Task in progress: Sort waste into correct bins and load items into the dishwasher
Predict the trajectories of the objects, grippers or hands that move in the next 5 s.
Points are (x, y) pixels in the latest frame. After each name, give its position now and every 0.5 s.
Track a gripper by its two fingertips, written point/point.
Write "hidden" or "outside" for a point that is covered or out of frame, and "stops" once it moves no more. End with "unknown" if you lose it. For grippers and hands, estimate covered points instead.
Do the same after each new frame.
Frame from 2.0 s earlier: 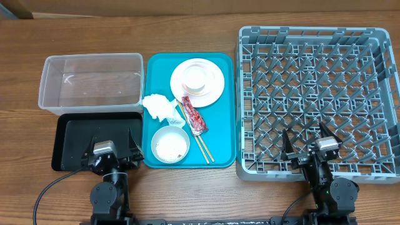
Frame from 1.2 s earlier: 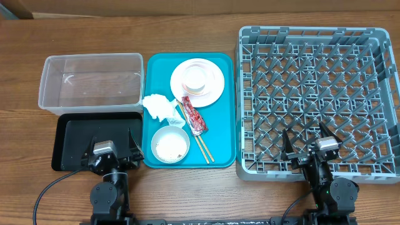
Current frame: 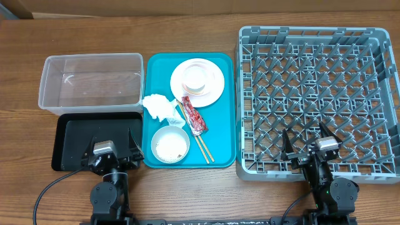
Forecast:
robot's left gripper: (96, 136)/(129, 129) (96, 136)/(130, 129) (102, 134)/(136, 129) (94, 120)/(134, 126) (108, 98)/(146, 94) (139, 95)/(139, 95) (153, 108)/(163, 107) (155, 106)/(168, 103) (155, 106)/(170, 104) (153, 102)/(172, 99) (151, 111)/(173, 106)

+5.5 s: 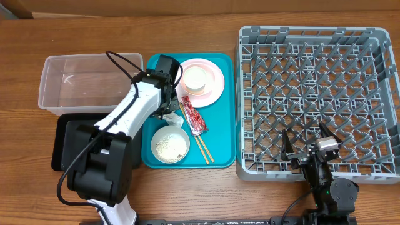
crumpled white napkin: (164, 111) (164, 87) (126, 83) (113, 92) (114, 96) stops
robot's left gripper: (162, 109)/(162, 109) (158, 76)/(158, 76) (112, 75)/(113, 75) (95, 94)/(109, 85) (112, 83)/(128, 73) (180, 98)/(181, 98) (202, 115)/(215, 116) (187, 117)/(207, 116) (182, 116)/(206, 115) (179, 119)/(202, 118) (182, 118)/(199, 117)

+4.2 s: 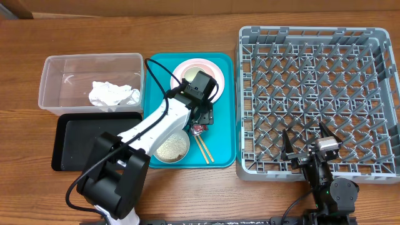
red foil wrapper: (194, 116) (193, 116) (191, 116) hidden hidden hidden hidden hidden hidden (104, 78) (104, 78)
robot's left gripper: (181, 117)/(205, 116) (181, 118)/(200, 117) (182, 119)/(197, 118) (181, 112)/(181, 112) (132, 88)/(132, 88) (103, 86)/(103, 86) (94, 95)/(119, 81) (131, 93)/(136, 90) (162, 128)/(162, 128) (198, 151)/(198, 151) (208, 155)/(208, 155)

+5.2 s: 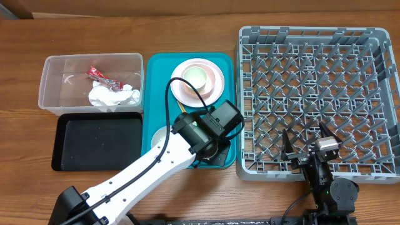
light grey bowl: (170, 144) (170, 144) (170, 144) (170, 144) (170, 144) (168, 144) (164, 142) (160, 142) (160, 143) (159, 144) (147, 128)
white rice: (171, 148) (171, 148) (171, 148) (171, 148) (171, 148) (169, 147) (165, 146) (161, 144) hidden hidden hidden
robot's left gripper: (212, 154)/(212, 154) (195, 149)/(200, 150) (185, 149)/(196, 151) (186, 149)/(194, 151) (186, 147)/(192, 148) (187, 145)/(192, 145) (185, 146)/(192, 147) (179, 142)/(179, 142) (179, 144)/(182, 144) (177, 147)/(177, 147) (173, 124)/(173, 124)

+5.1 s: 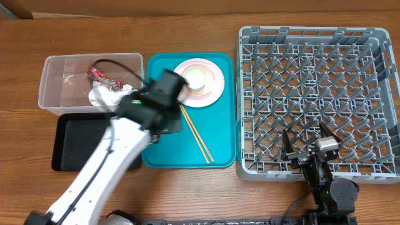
light grey bowl: (144, 126) (111, 127) (106, 128) (99, 124) (99, 120) (101, 123) (109, 129) (135, 123) (158, 128) (166, 133) (165, 133)
white rice: hidden (109, 133) (102, 143) (96, 152) (96, 150) (97, 148) (96, 146) stops
robot's left gripper: (164, 123)/(165, 123) (127, 117)/(127, 116) (109, 119)/(109, 119) (95, 117)/(95, 116) (93, 115)/(93, 115) (91, 116)/(91, 116) (96, 120)/(96, 120) (134, 118)/(134, 118) (178, 130)/(178, 130) (185, 140)/(185, 140) (181, 133)/(181, 133)

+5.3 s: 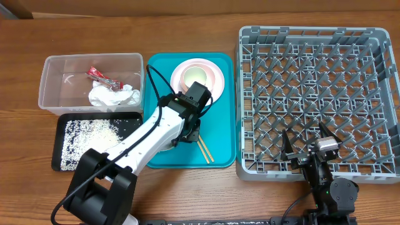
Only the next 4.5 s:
robot's left gripper: (177, 134)/(184, 135) (125, 100)/(143, 96) (87, 106)/(122, 93) stops
robot's right gripper: (282, 131)/(316, 123) (282, 131)/(316, 123) (283, 131)/(316, 123) (282, 131)/(316, 123) (264, 145)/(292, 125) (268, 145)/(293, 132) (292, 94)/(322, 92) (227, 81)/(235, 80) (184, 82)/(194, 79) (180, 75)/(189, 72)

